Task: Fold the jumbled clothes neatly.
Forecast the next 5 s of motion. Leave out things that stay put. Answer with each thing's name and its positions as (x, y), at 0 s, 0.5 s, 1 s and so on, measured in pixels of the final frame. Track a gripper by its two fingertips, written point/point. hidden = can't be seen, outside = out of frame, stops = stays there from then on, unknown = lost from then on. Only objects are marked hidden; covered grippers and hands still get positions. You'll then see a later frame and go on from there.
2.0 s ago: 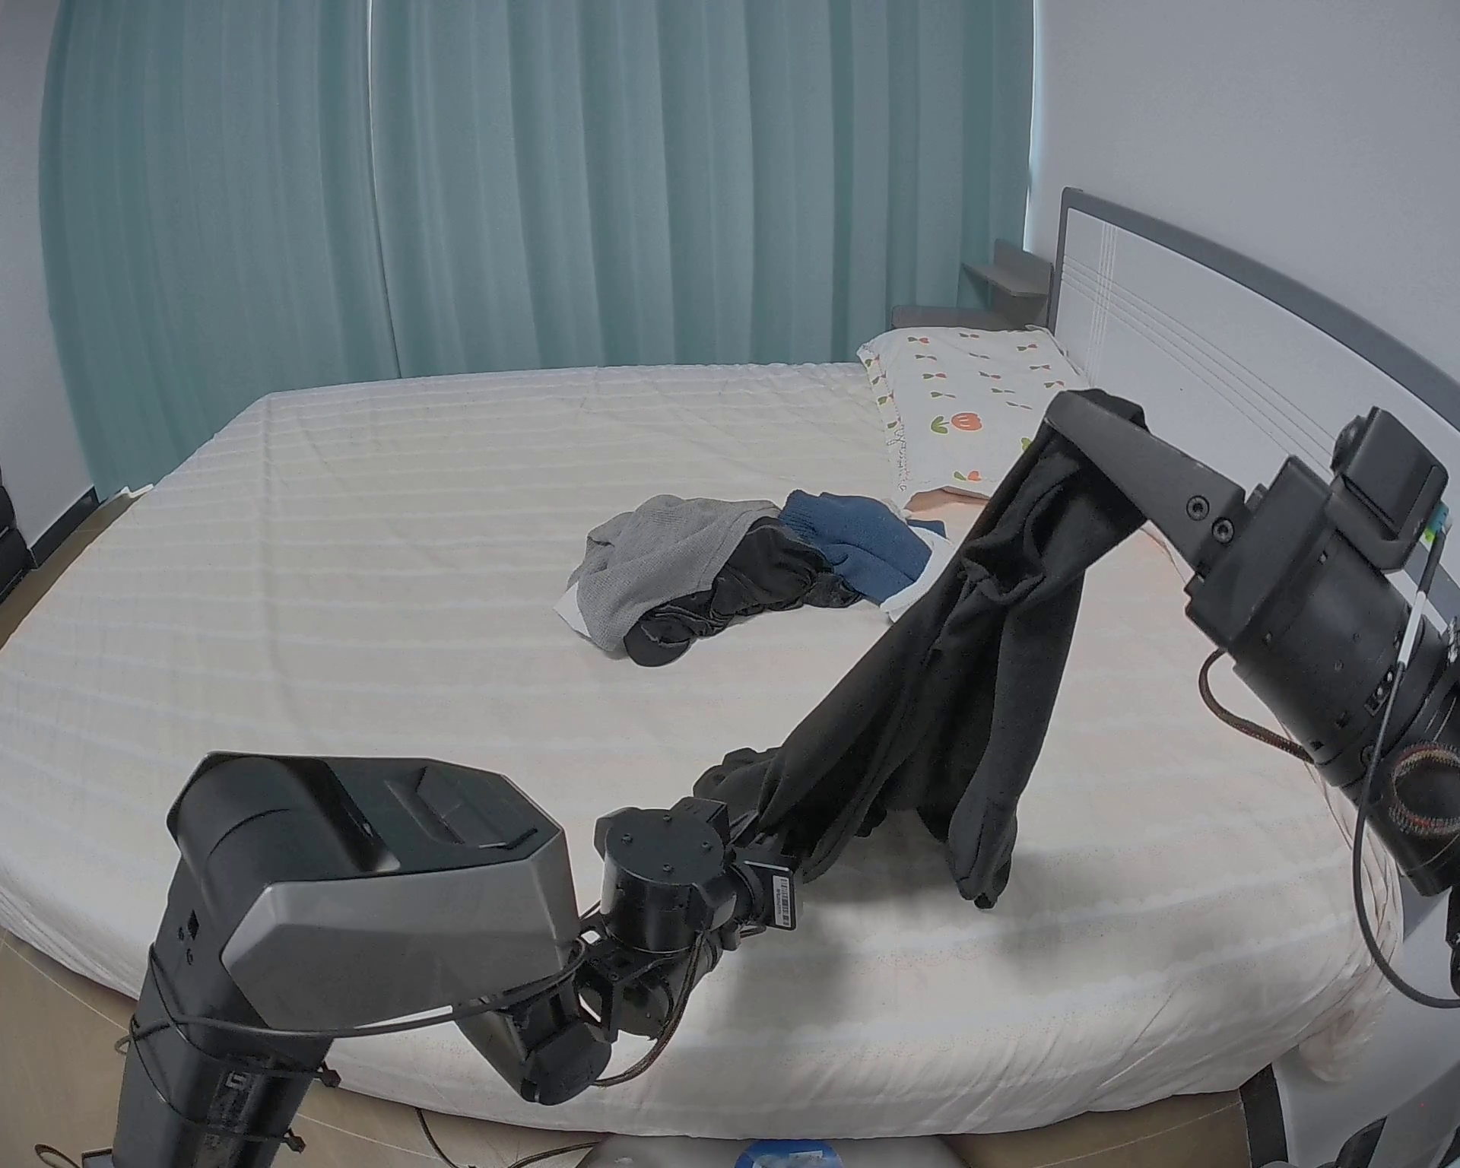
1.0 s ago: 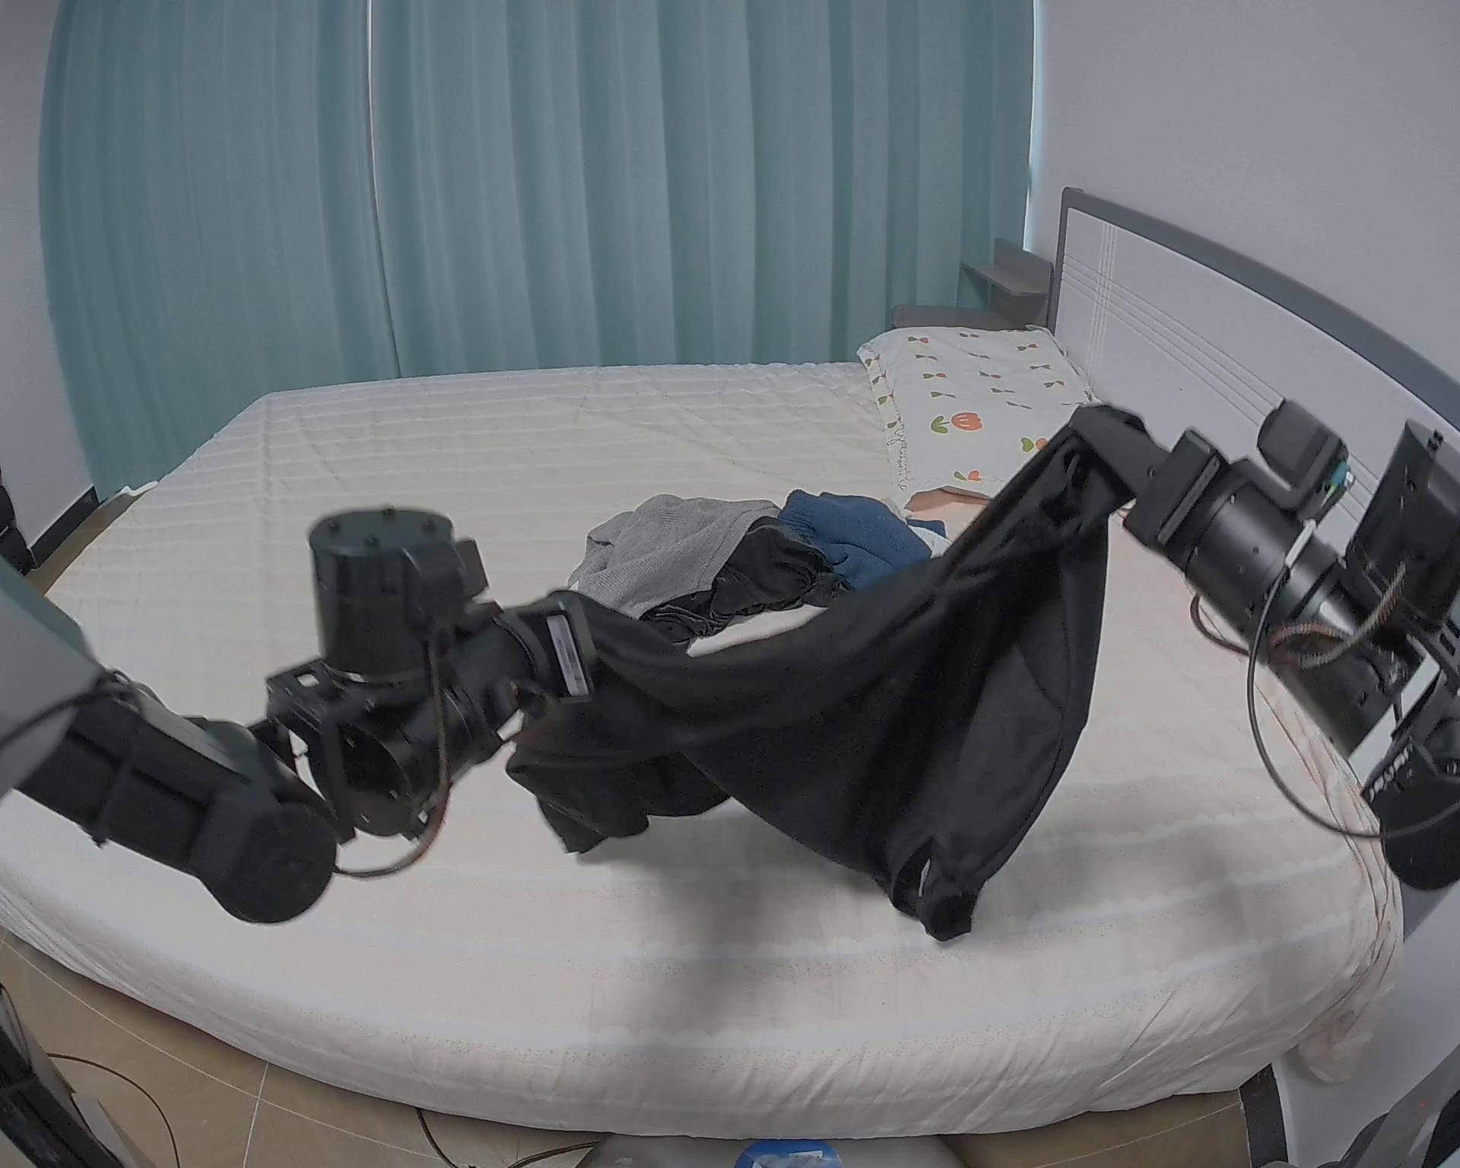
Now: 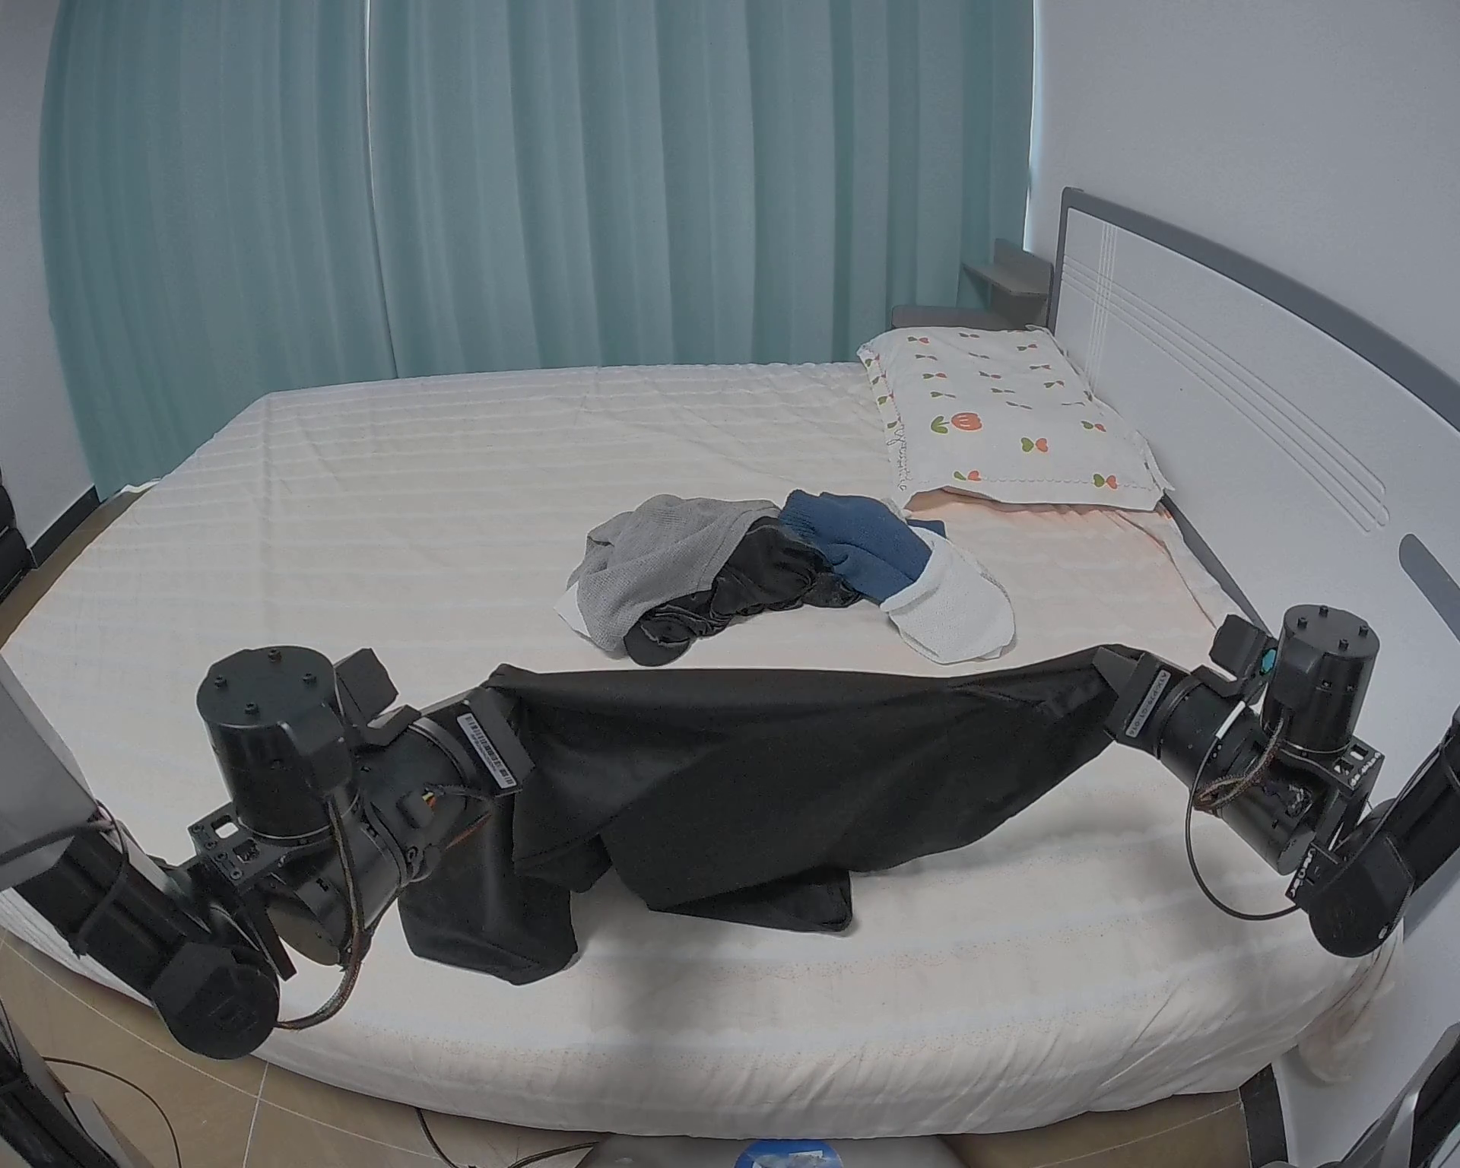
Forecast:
black T-shirt: (735, 789) (748, 789) (753, 780) (787, 773) (794, 760) (782, 748) (778, 753) (784, 776) (805, 760) (834, 718) (821, 739)
robot's left gripper: (503, 691)/(509, 688) (509, 714)/(516, 711) (506, 707)/(513, 704) (492, 683)/(499, 680) (477, 670)/(484, 667) (467, 659)/(474, 656) (467, 659)/(473, 656) (477, 676)/(484, 673) (499, 691)/(507, 690) (474, 618)/(482, 616) (485, 582)/(494, 579)
robot's right gripper: (1108, 649)/(1112, 652) (1106, 658)/(1110, 660) (1108, 650)/(1113, 653) (1107, 632)/(1113, 634) (1106, 612)/(1111, 615) (1111, 588)/(1115, 591) (1106, 592)/(1111, 595) (1099, 592)/(1104, 595) (1124, 607)/(1129, 610) (1234, 470)/(1239, 474) (1295, 239)/(1299, 245)

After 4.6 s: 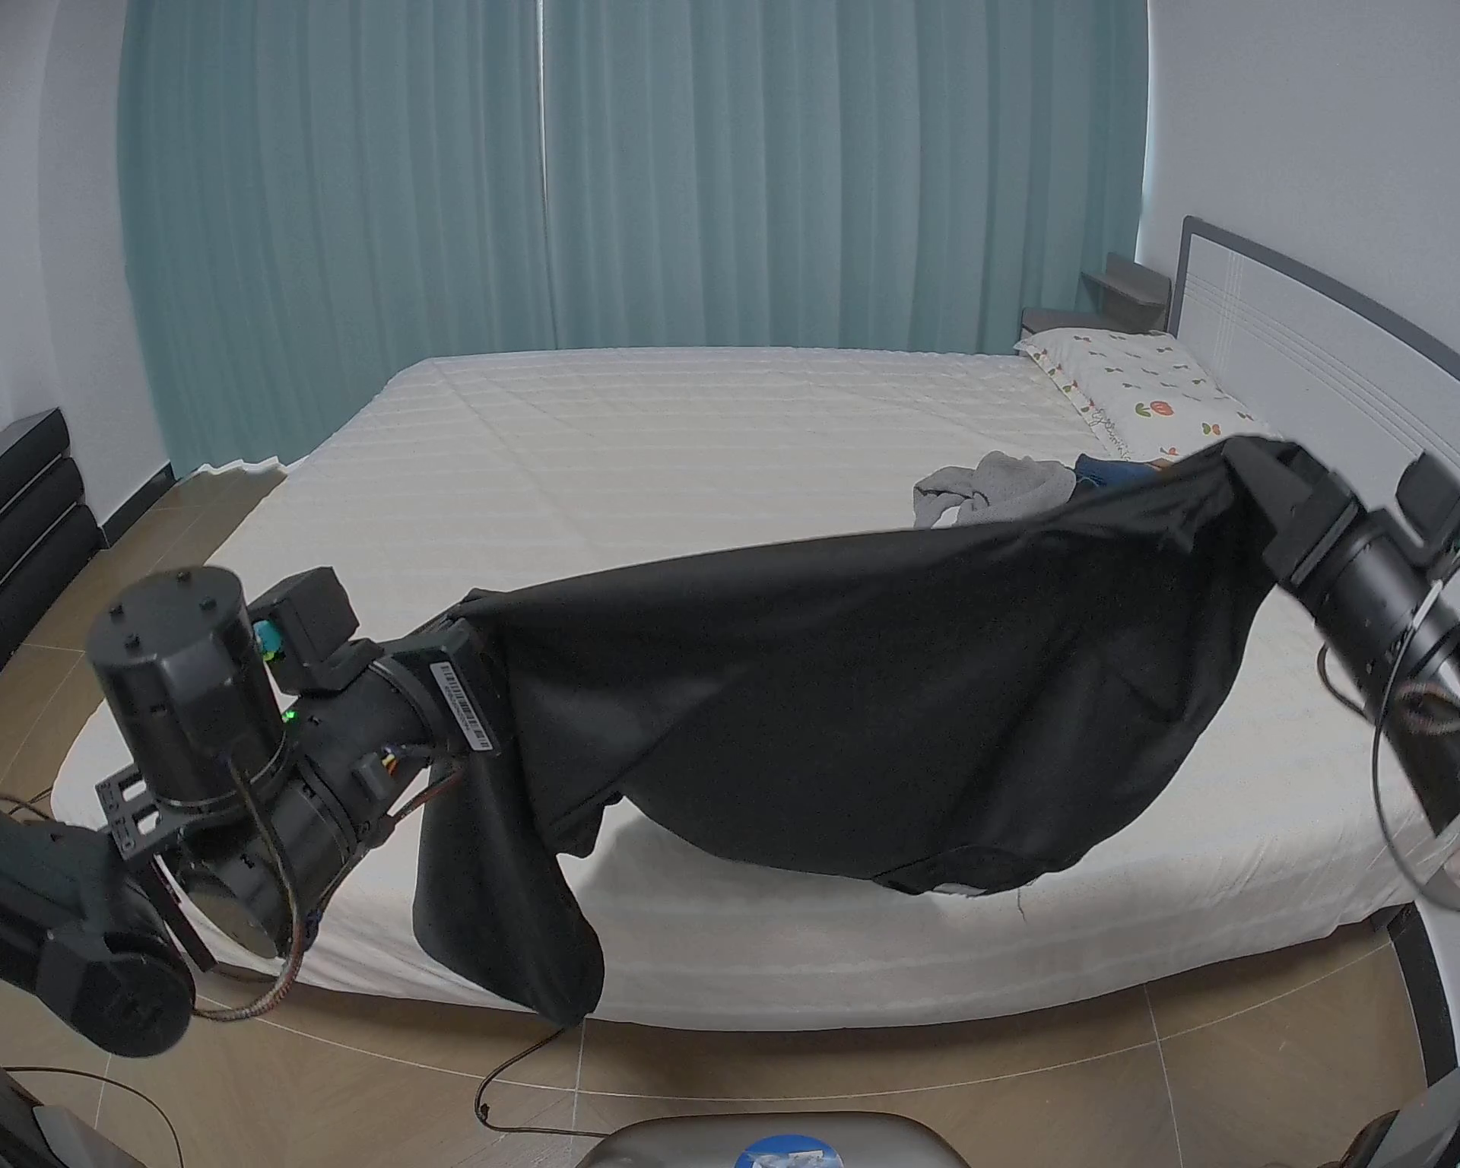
black T-shirt: (839, 709) (817, 746) (794, 782) (771, 819) (766, 836) (761, 852) (757, 862) (757, 862) (757, 856) (754, 836) (753, 823)
robot's left gripper: (475, 615)/(483, 613) (500, 590)/(509, 587) (563, 617)/(570, 614) (580, 676)/(586, 673) (566, 761)/(620, 730) (524, 770)/(608, 721) (463, 837)/(555, 792) (487, 975)/(591, 944) (505, 1010)/(612, 982) (522, 1010)/(629, 982) (542, 979)/(646, 945)
robot's right gripper: (1255, 413)/(1259, 418) (1282, 232)/(1287, 238) (1167, 339)/(1172, 344) (1046, 516)/(1051, 519) (1012, 631)/(1023, 637) (1005, 662)/(1083, 696) (1038, 752)/(1111, 788) (1054, 840)/(1123, 870) (1035, 875)/(1106, 904) stops

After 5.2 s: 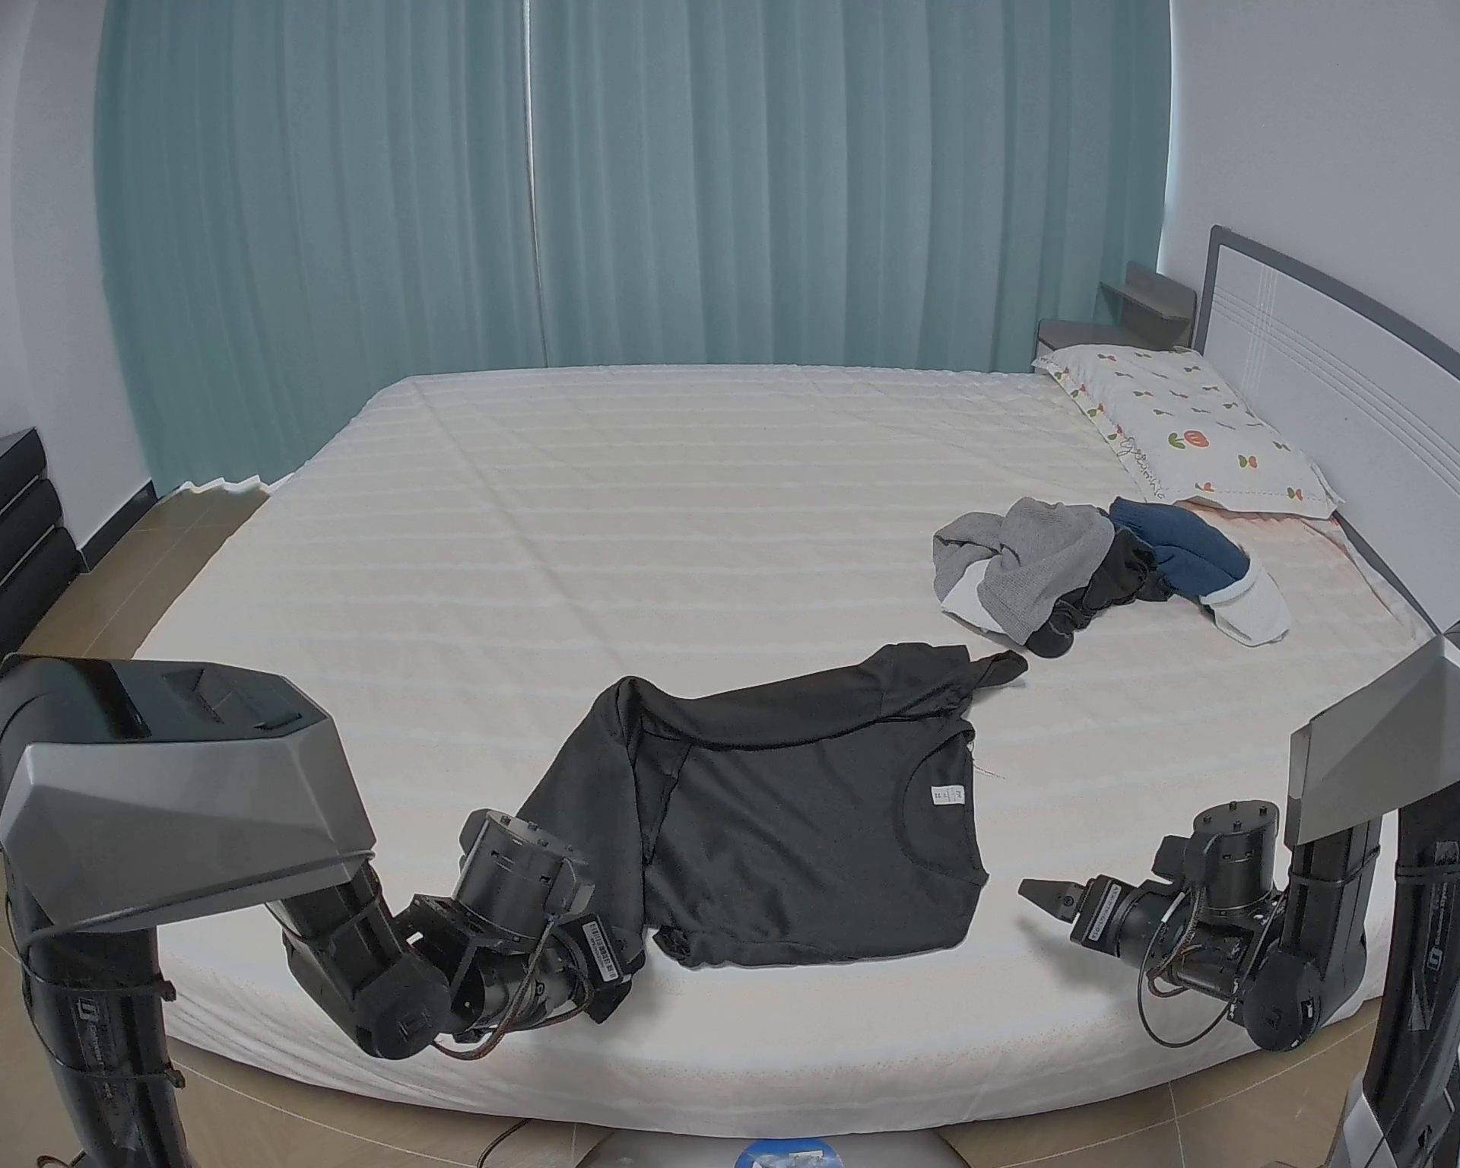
black T-shirt: (753, 821) (764, 814) (747, 807) (741, 807) (739, 808) (742, 810) (783, 837) (819, 871) (824, 883) stops
robot's left gripper: (561, 967)/(626, 944) (515, 831)/(520, 827) (390, 699)/(392, 695) (371, 758)/(373, 754) (369, 782)/(372, 778) (372, 796)/(374, 792) (368, 861)/(373, 858) (367, 949)/(372, 947) (364, 966)/(436, 948) (323, 888)/(413, 846) (405, 835)/(506, 790)
robot's right gripper: (1028, 875)/(1099, 903) (1029, 870)/(1099, 900) (1025, 867)/(1095, 900) (994, 870)/(1067, 901) (929, 861)/(1006, 888) (943, 867)/(961, 874) (1038, 888)/(1042, 890) (1111, 900)/(1116, 902) (1063, 912)/(1118, 931) (1092, 832)/(1156, 868) (1090, 833)/(1148, 879)

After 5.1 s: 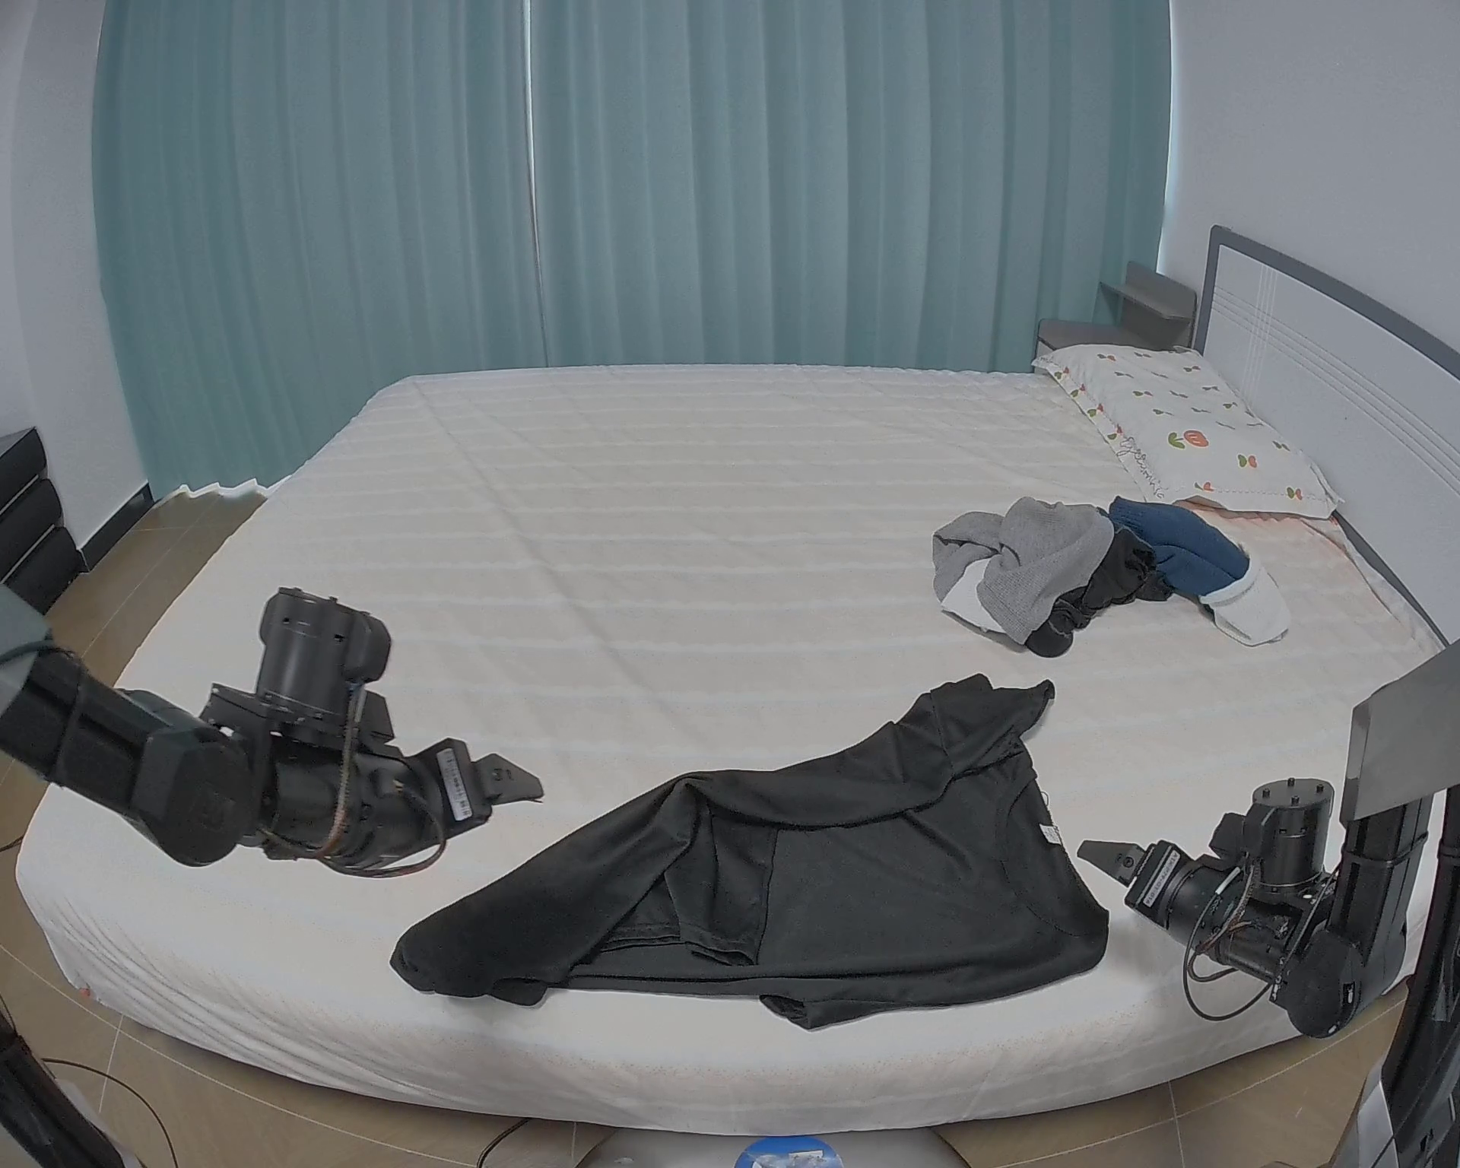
black T-shirt: (817, 885) (817, 885) (817, 885) (817, 885) (798, 872) (779, 858) (760, 849) (741, 842) (722, 834) stops
robot's left gripper: (442, 839)/(546, 796) (607, 887)/(722, 860) (647, 910)/(759, 890) (670, 911)/(744, 899) (683, 869)/(689, 867) (586, 704)/(592, 700) (506, 649)/(510, 645) (470, 642)/(474, 638) (449, 695)/(492, 646) (415, 726)/(470, 656) (397, 800)/(454, 721)
robot's right gripper: (1088, 840)/(1147, 885) (1087, 858)/(1146, 902) (1085, 861)/(1145, 904) (1085, 860)/(1145, 903) (1082, 859)/(1142, 902) (1058, 881)/(1123, 920) (1036, 917)/(1106, 951) (1031, 925)/(1102, 957) (1035, 906)/(1105, 942) (1042, 853)/(1107, 895) (990, 824)/(1062, 865)

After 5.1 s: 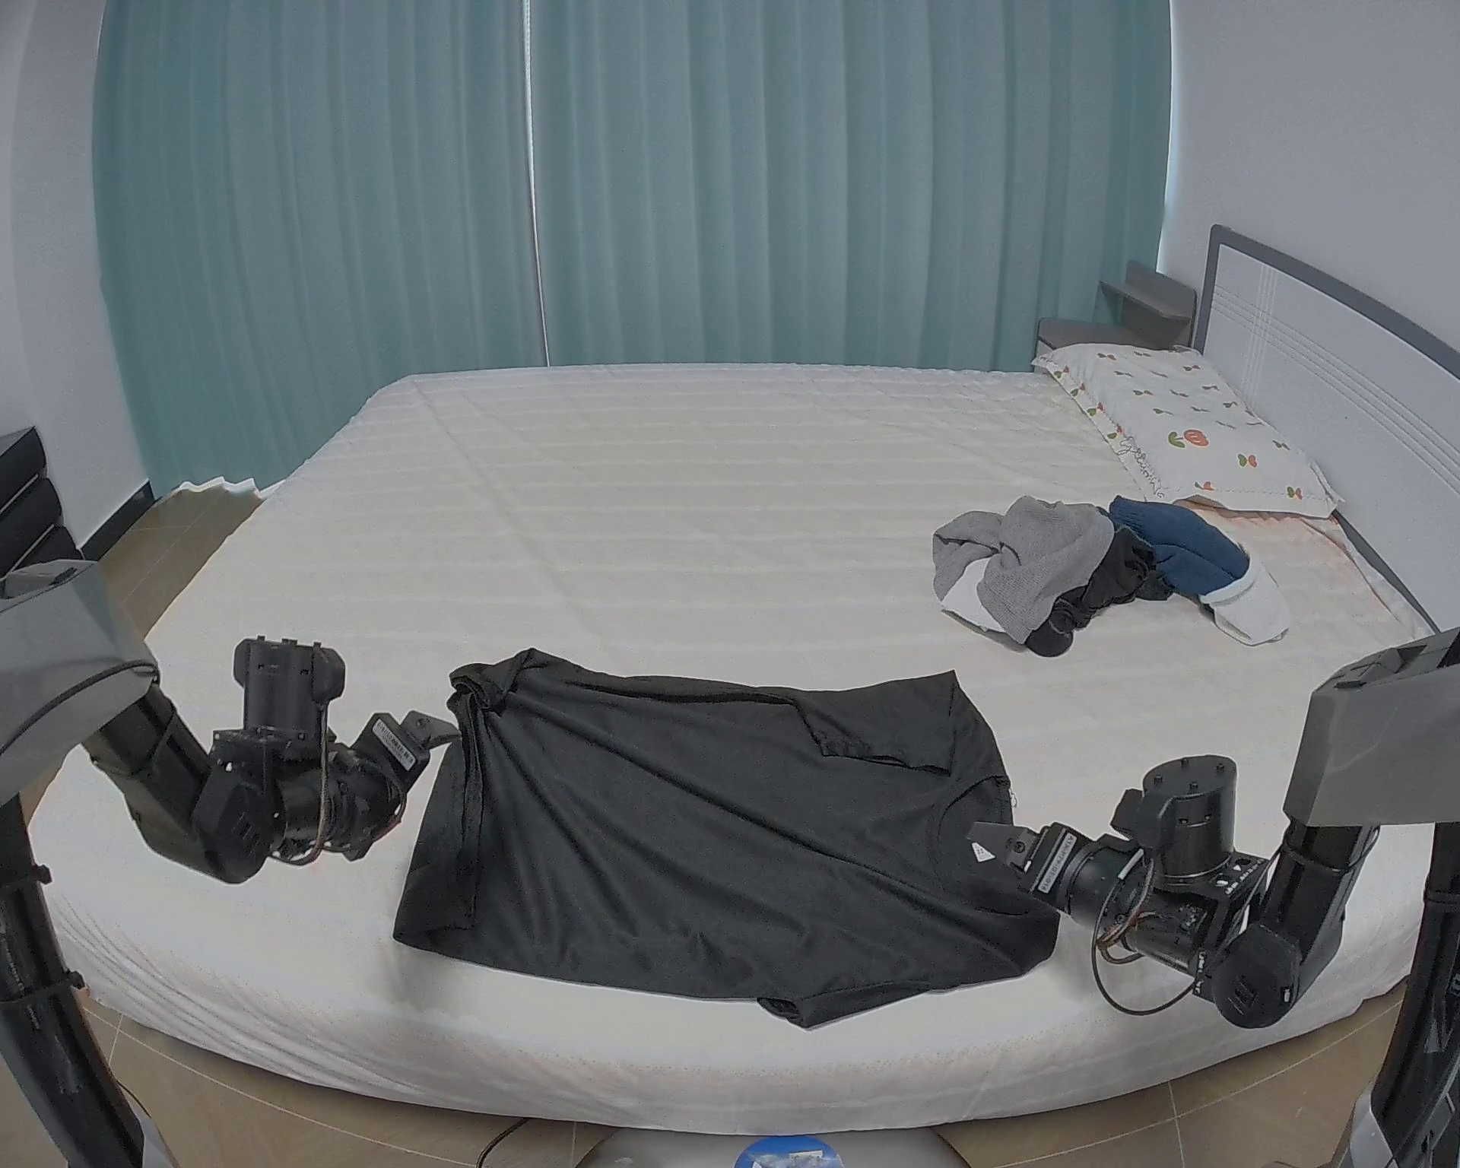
black T-shirt: (719, 833) (757, 833) (780, 853) (780, 869) (780, 868) (780, 865) (780, 862) (780, 860) (780, 860) (780, 860) (790, 847)
robot's left gripper: (393, 825)/(451, 745) (396, 846)/(450, 762) (415, 870)/(472, 790) (418, 882)/(476, 803) stops
robot's right gripper: (975, 816)/(1049, 857) (933, 778)/(1008, 820) (950, 765)/(1019, 810) (928, 774)/(997, 820) (908, 742)/(977, 789) (909, 600)/(974, 645) (966, 523)/(969, 525) (986, 679)/(990, 681) (991, 665)/(1050, 695) (957, 661)/(1026, 697) (982, 678)/(995, 684)

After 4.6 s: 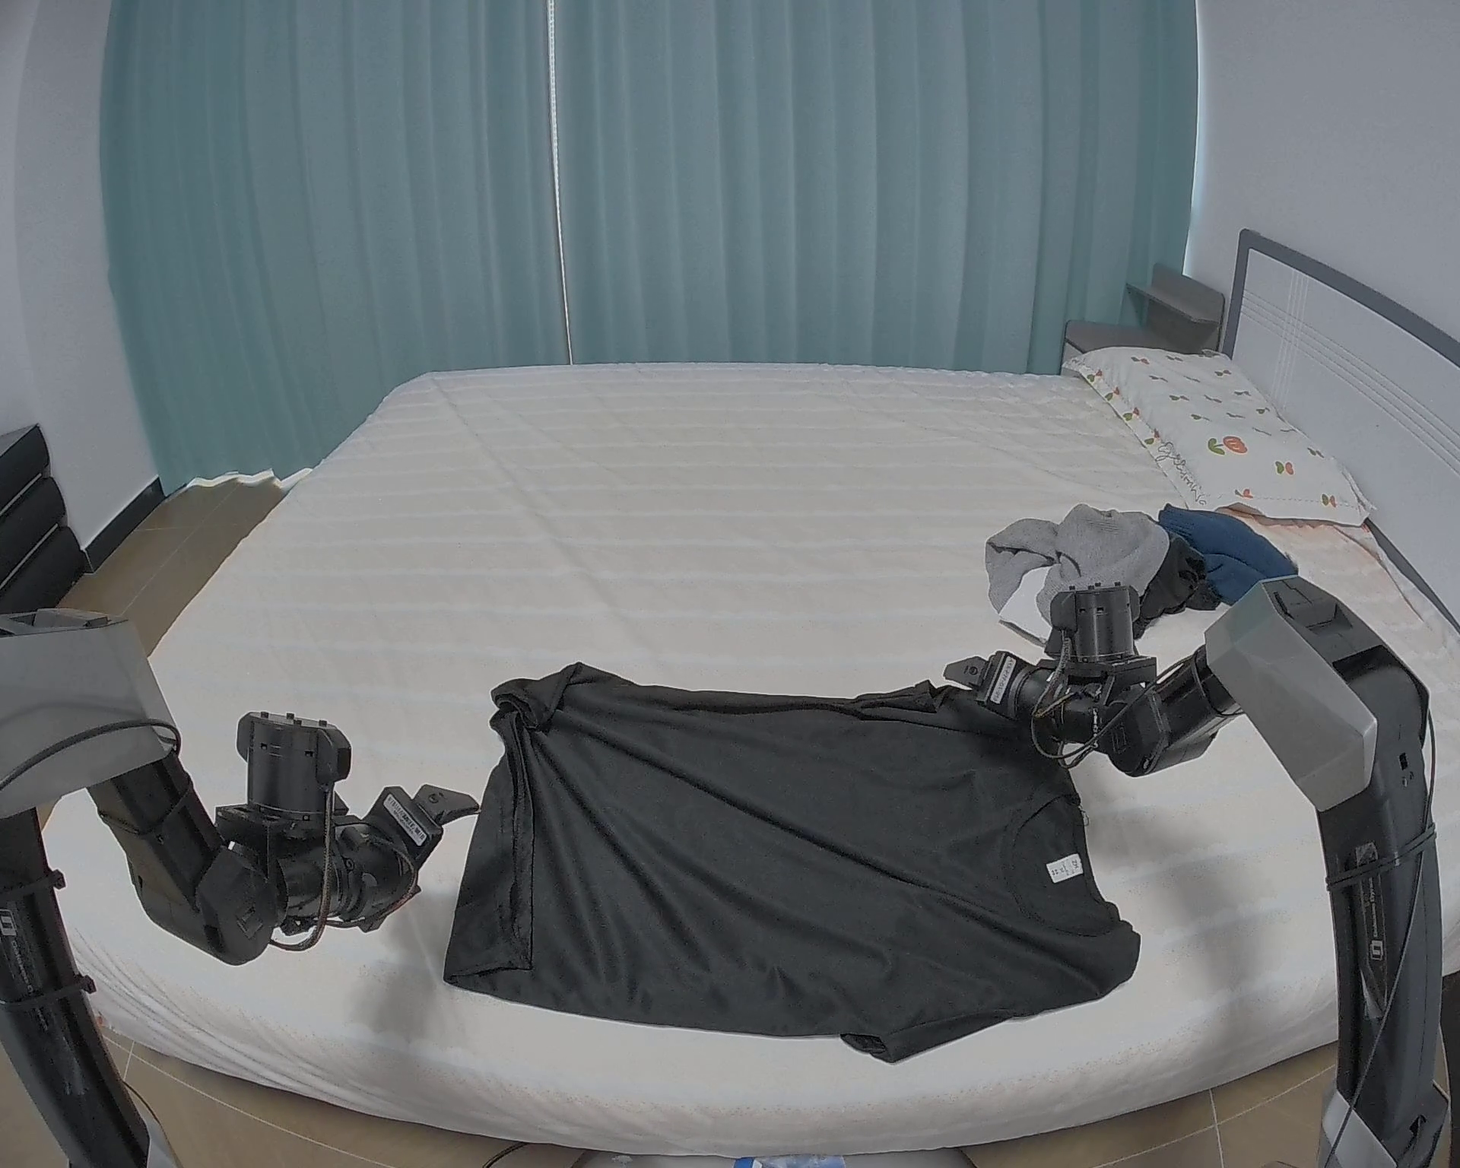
black T-shirt: (780, 860) (793, 844) (805, 828) (798, 835) (798, 835) (798, 835) (797, 835) (797, 835) (787, 835) (780, 835) (777, 823)
robot's left gripper: (416, 886)/(473, 808) (414, 883)/(470, 805) (412, 878)/(468, 800) (413, 882)/(469, 804) (418, 893)/(478, 817) (472, 904)/(541, 829) (556, 933)/(638, 868) (523, 936)/(607, 878) (424, 912)/(498, 849) (345, 875)/(411, 807) (346, 921)/(409, 851)
robot's right gripper: (955, 663)/(1024, 699) (991, 674)/(995, 676) (1015, 563)/(1018, 566) (1001, 618)/(1033, 637) (1016, 624)/(1083, 663) (1074, 676)/(1137, 728) (1115, 735)/(1159, 804) (1115, 740)/(1160, 809) (1114, 744)/(1160, 813) (1115, 740)/(1161, 809) (1089, 773)/(1146, 831)

